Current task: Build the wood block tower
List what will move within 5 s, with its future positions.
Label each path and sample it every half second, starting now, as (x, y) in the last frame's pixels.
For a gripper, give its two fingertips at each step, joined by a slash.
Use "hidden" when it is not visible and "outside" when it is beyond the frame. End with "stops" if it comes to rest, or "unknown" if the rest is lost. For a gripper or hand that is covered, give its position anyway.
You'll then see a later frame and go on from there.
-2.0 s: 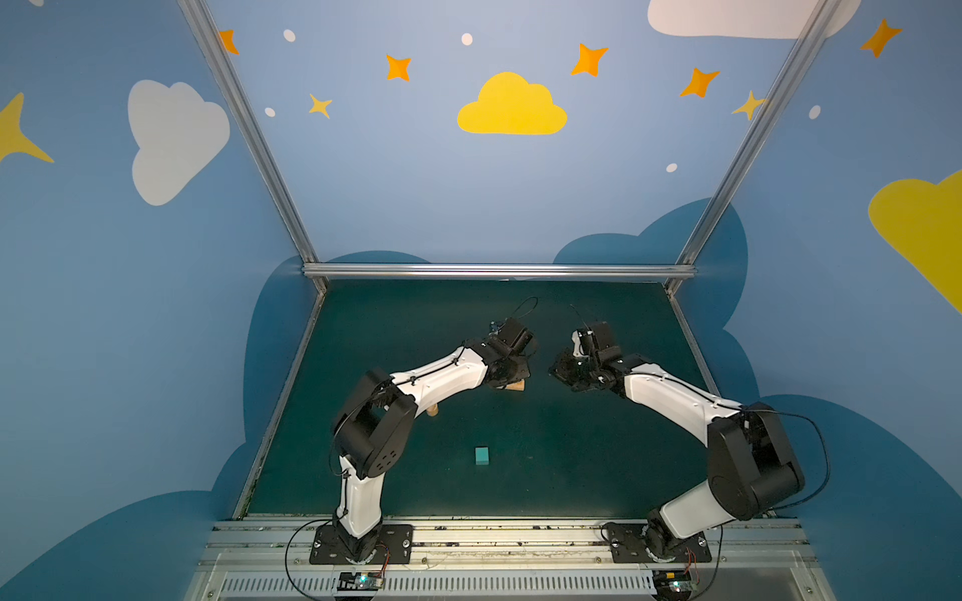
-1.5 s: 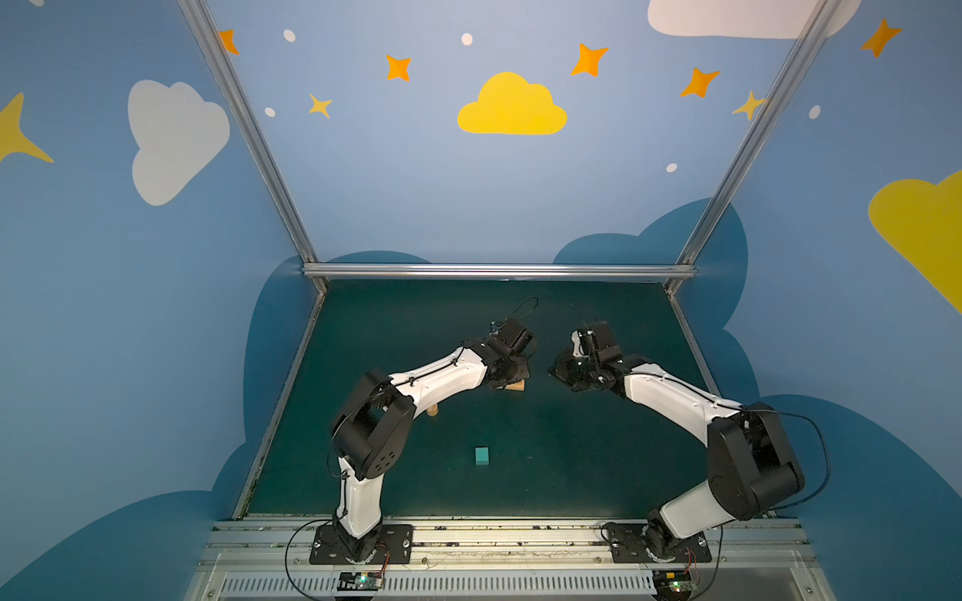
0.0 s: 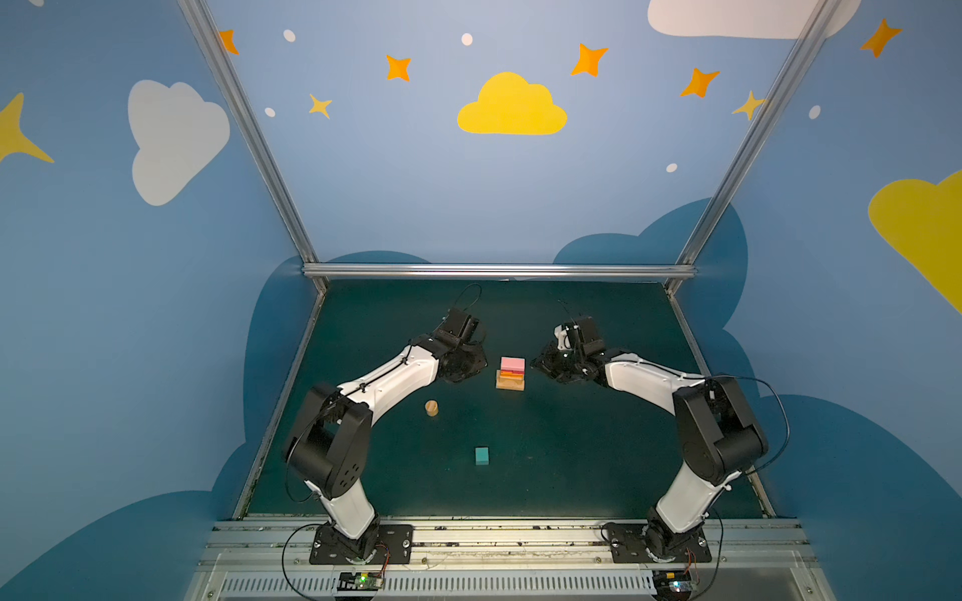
left gripper: (489, 364)/(484, 370) (489, 364)/(484, 370) (489, 364)/(484, 370) (489, 363)/(484, 369) (490, 360)/(484, 366) (486, 375)/(470, 381) (488, 419)/(461, 421) (493, 446)/(463, 445) (497, 455)/(467, 454) (491, 458)/(472, 457) (488, 458)/(473, 457)
right gripper: (532, 362)/(534, 367) (529, 362)/(530, 367) (526, 362)/(528, 367) (526, 361)/(528, 366) (533, 359)/(535, 363) (543, 362)/(546, 368) (554, 371)/(557, 377) (562, 379)/(565, 385) (568, 384)/(571, 390) stops

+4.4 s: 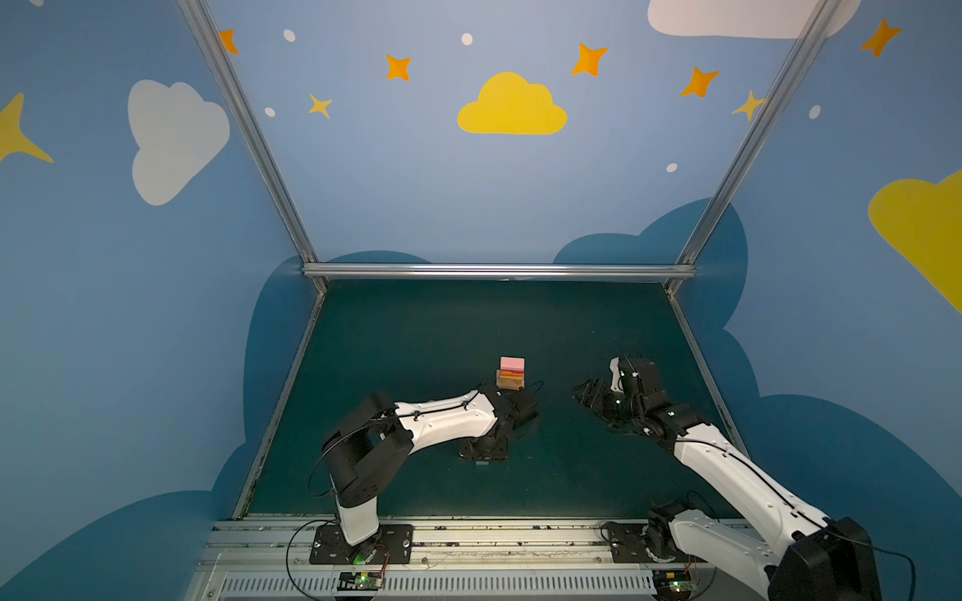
teal block: (481, 455) (481, 455) (479, 455) hidden hidden (511, 359) stops
left gripper: (491, 458)/(472, 457) (489, 458)/(473, 457) (487, 457)/(472, 455) (494, 408)/(477, 408) (507, 382)/(491, 381) (520, 358)/(503, 356) stops

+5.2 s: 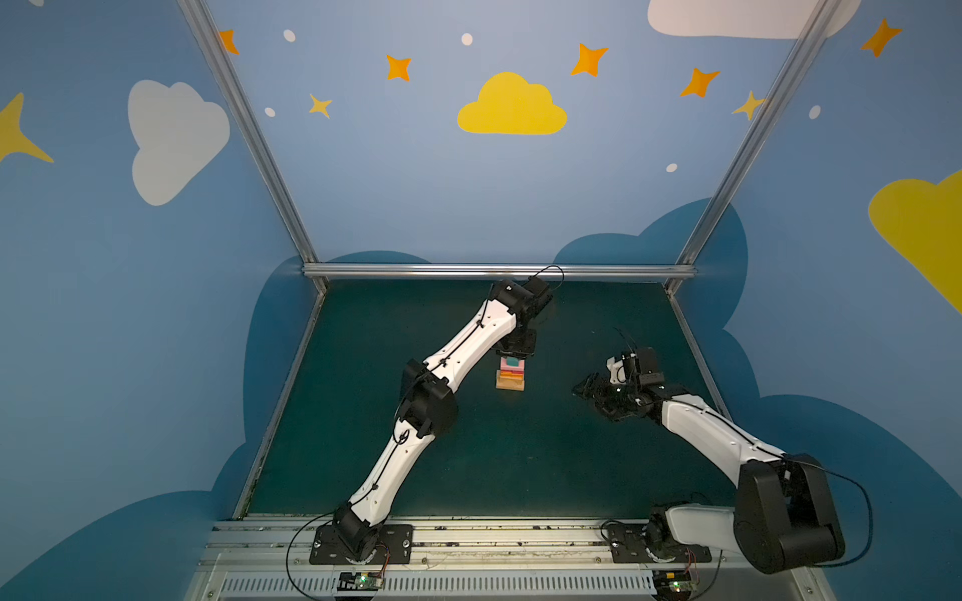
left gripper: (522, 358)/(505, 356) (522, 358)/(505, 356) (522, 358)/(505, 356) (526, 358)/(501, 356) (515, 350)/(487, 349) (483, 334)/(459, 336) (483, 344)/(472, 348) (489, 353)/(483, 357) (498, 359)/(493, 362) stops
right gripper: (571, 388)/(574, 394) (571, 388)/(574, 394) (571, 388)/(574, 394) (571, 388)/(574, 394) (568, 382)/(571, 388) (564, 367)/(567, 374) (542, 358)/(545, 365) (530, 357)/(533, 362) (524, 357)/(527, 362) stops

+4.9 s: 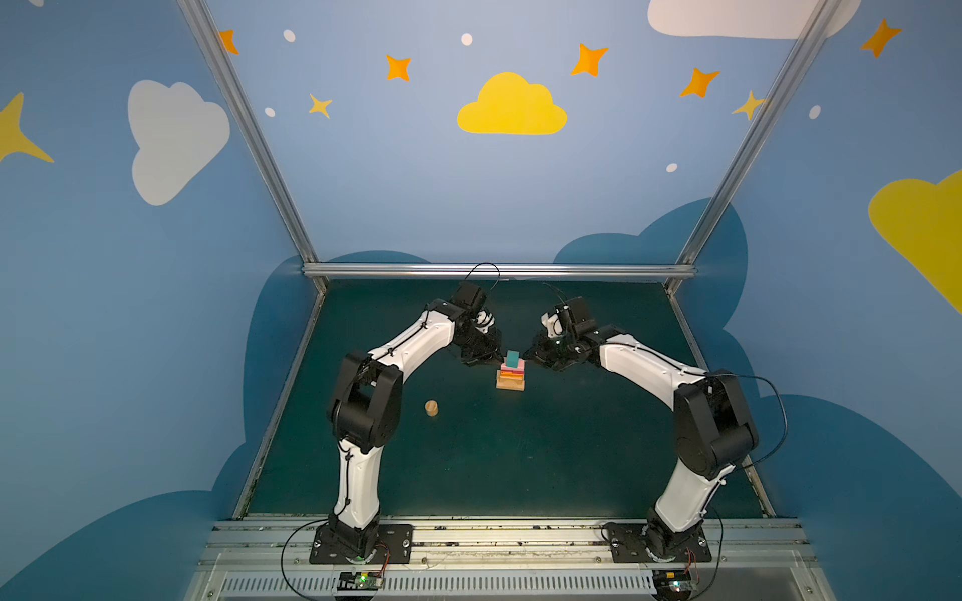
left gripper: (504, 358)/(499, 361) (504, 357)/(500, 360) (505, 357)/(500, 360) (505, 356)/(501, 359) (502, 351)/(496, 354) (487, 342)/(480, 347) (442, 358)/(435, 364) (406, 384)/(400, 391) (386, 403)/(380, 411) (377, 413)/(371, 421) (376, 414)/(370, 422)
right gripper: (520, 355)/(523, 359) (521, 355)/(524, 359) (521, 355)/(524, 359) (522, 355)/(525, 359) (526, 354)/(529, 358) (532, 350)/(536, 356) (512, 359)/(521, 371) (468, 374)/(483, 389) (438, 387)/(456, 399) (424, 401)/(442, 404) (423, 405)/(442, 405)

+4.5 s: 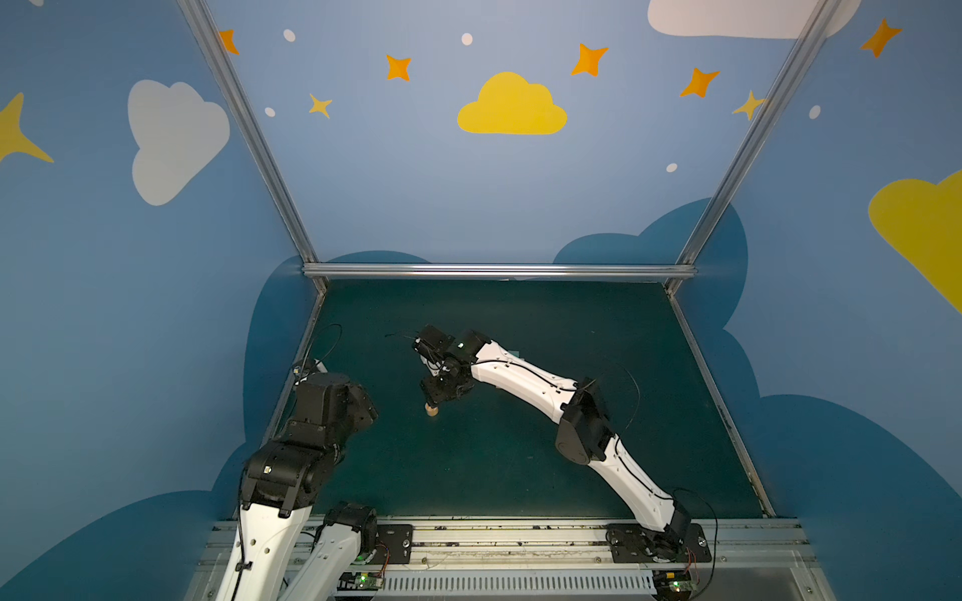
left gripper: (377, 413)/(371, 421) (376, 414)/(370, 422) (376, 415)/(370, 423) (378, 416)/(372, 424) (380, 416)/(374, 424) (380, 415)/(374, 422) (382, 413)/(376, 421) (382, 413)/(376, 421) (384, 412)/(378, 419) (391, 408)/(385, 415) (399, 401)/(393, 408)
right gripper: (424, 401)/(442, 404) (423, 405)/(442, 405) (424, 408)/(443, 406) (429, 410)/(447, 406) (433, 410)/(449, 406) (436, 410)/(451, 406) (436, 410)/(451, 406) (436, 410)/(451, 406) (437, 396)/(452, 390) (454, 377)/(468, 371) (484, 357)/(498, 352)

